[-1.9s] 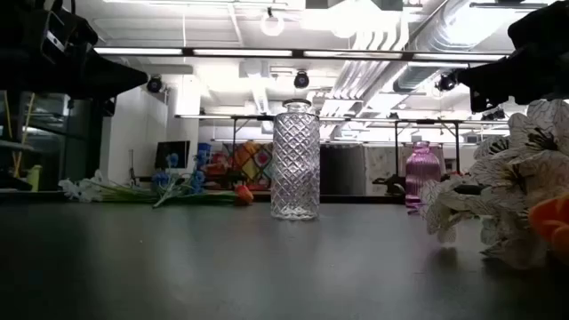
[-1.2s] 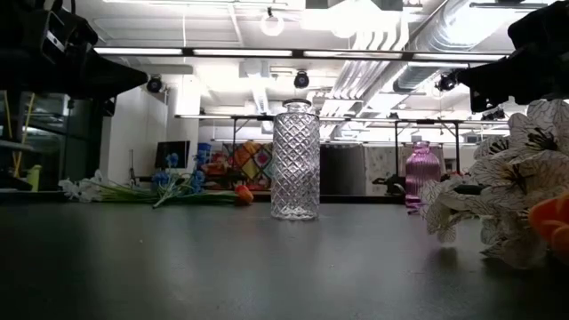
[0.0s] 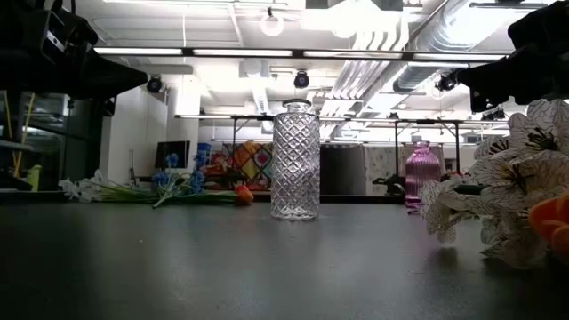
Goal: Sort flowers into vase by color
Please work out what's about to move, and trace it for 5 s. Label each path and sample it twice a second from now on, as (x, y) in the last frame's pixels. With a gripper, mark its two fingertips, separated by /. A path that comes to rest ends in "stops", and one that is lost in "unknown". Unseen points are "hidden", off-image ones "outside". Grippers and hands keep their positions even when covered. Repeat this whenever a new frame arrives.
orange tulip: (557, 226) (557, 226) (557, 226) (557, 226) (557, 226) (557, 226) (557, 226) (555, 226) (551, 225) (545, 225) (545, 225)
right gripper: (453, 72)/(455, 76) (453, 72)/(455, 76) (454, 46)/(459, 49) (455, 21)/(463, 22) (441, 0)/(452, 0) (408, 63)/(462, 58) (436, 157)/(515, 151) (472, 199)/(523, 199) (473, 204)/(503, 206) (479, 204)/(486, 205) (426, 88)/(430, 89)

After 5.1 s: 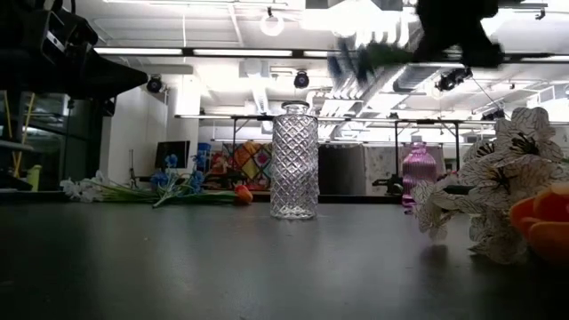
blue flower bunch: (384, 57) (398, 14) (390, 3) (341, 2) (296, 4) (296, 7) (297, 27) (294, 61) (296, 76) stops
right gripper: (413, 59)/(416, 60) (407, 28)/(411, 31) (385, 10)/(387, 14) (336, 6)/(338, 11) (293, 5)/(294, 10) (291, 9)/(293, 13) (289, 26)/(291, 30) (306, 28)/(306, 52) (367, 42)/(375, 76) (460, 59)/(514, 92) (546, 86)/(567, 105)

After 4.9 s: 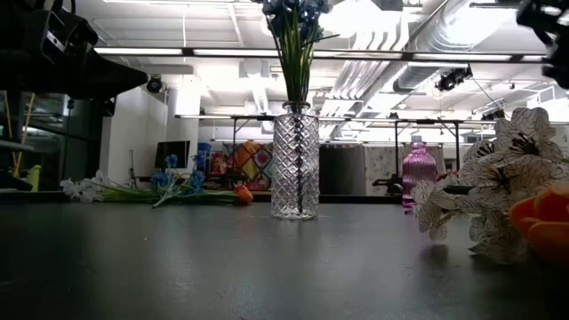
blue flower bunch: hidden hidden hidden (542, 185) (508, 146) (453, 73) (369, 14) (325, 2) (314, 2) (315, 7) (311, 16)
white lily bunch: (494, 187) (491, 190) (475, 197) (468, 198) (506, 178) (513, 181) (509, 189) stops
right gripper: (544, 67)/(567, 89) (552, 163)/(567, 170) (530, 200)/(567, 204) (534, 206)/(551, 208) (518, 158)/(526, 159) (482, 106)/(487, 108) outside outside outside (316, 0)/(318, 0) (310, 5)/(313, 8)

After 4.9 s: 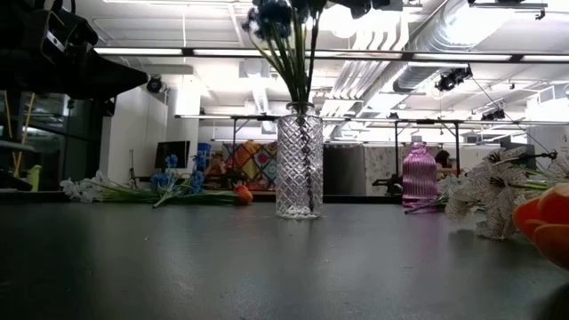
blue flower bunch: (290, 80) (286, 76) (290, 78) (296, 78) (298, 79) stops
blue flower bunch: (313, 14) (303, 24) (295, 43) (290, 58) (291, 63) (294, 64) stops
left gripper: (148, 79)/(147, 76) (148, 79)/(147, 76) (148, 79)/(147, 76) (148, 79)/(147, 76) (148, 79)/(147, 76) (148, 79)/(147, 76) (148, 79)/(147, 76) (148, 79)/(147, 76) (148, 79)/(147, 76) (156, 97)/(161, 91) (167, 118)/(179, 110)
right gripper: (314, 1)/(317, 4) (295, 20)/(298, 24) (291, 47)/(293, 51) (293, 65)/(296, 70) (296, 71)/(298, 75) (298, 64)/(303, 72) (302, 55)/(311, 66) (361, 37)/(371, 70) (408, 75)/(413, 102) (401, 88)/(409, 113) (382, 91)/(396, 117)

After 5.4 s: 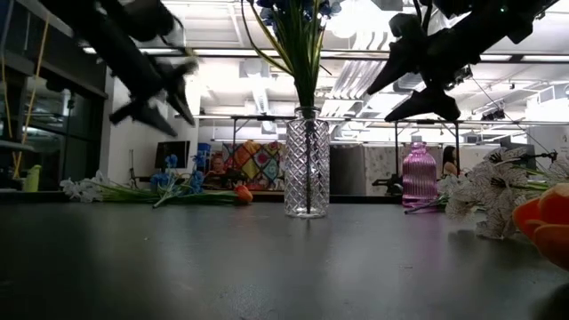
blue flower bunch: (177, 180) (177, 180) (177, 180) (188, 136) (208, 61) (228, 44) (249, 41) (270, 37) (280, 44) (285, 42) (287, 43)
left gripper: (176, 136)/(194, 125) (169, 163)/(185, 156) (163, 190)/(177, 188) (179, 155)/(188, 153) (211, 78)/(211, 75) (233, 57)/(232, 53) (254, 49)/(252, 45) (274, 41)/(272, 37) (285, 44)/(283, 41) (294, 32)/(292, 29) (299, 28)/(297, 25)
right gripper: (366, 93)/(385, 120) (372, 100)/(390, 125) (377, 106)/(395, 130) (380, 108)/(397, 132) (380, 108)/(397, 132) (368, 115)/(381, 134) (353, 124)/(362, 136) (338, 132)/(342, 139) (334, 134)/(339, 139) stops

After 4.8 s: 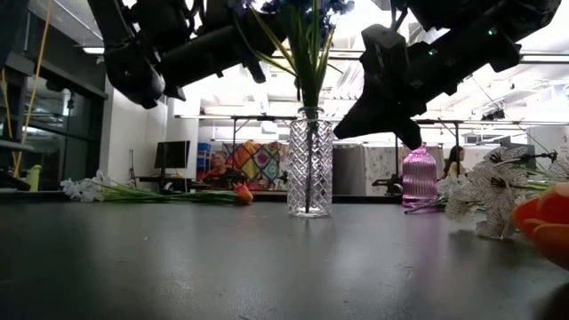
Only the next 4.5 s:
clear glass vase: (310, 164) (310, 164) (310, 164) (313, 165) (317, 165) stops
blue flower bunch: (311, 80) (313, 80) (316, 81) (320, 82) (324, 84) stops
blue flower bunch: (304, 65) (306, 65) (309, 67) (314, 69) (317, 72) (317, 73) (317, 75) (318, 76) (316, 73) (314, 71)
blue flower bunch: (286, 43) (289, 43) (292, 44) (294, 51) (297, 64) (301, 74) (304, 83) (307, 88) (305, 85) (304, 82)
left gripper: (297, 28)/(295, 25) (301, 28)/(300, 25) (307, 29)/(305, 26) (312, 37)/(310, 34) (316, 55)/(314, 51) (319, 69)/(317, 66) (322, 83)/(320, 80) (325, 94)/(323, 91) (325, 97)/(323, 93) (325, 100)/(323, 96)
right gripper: (333, 132)/(339, 139) (332, 130)/(337, 136) (329, 126)/(335, 132) (326, 121)/(332, 127) (324, 117)/(329, 123) (320, 114)/(326, 121) stops

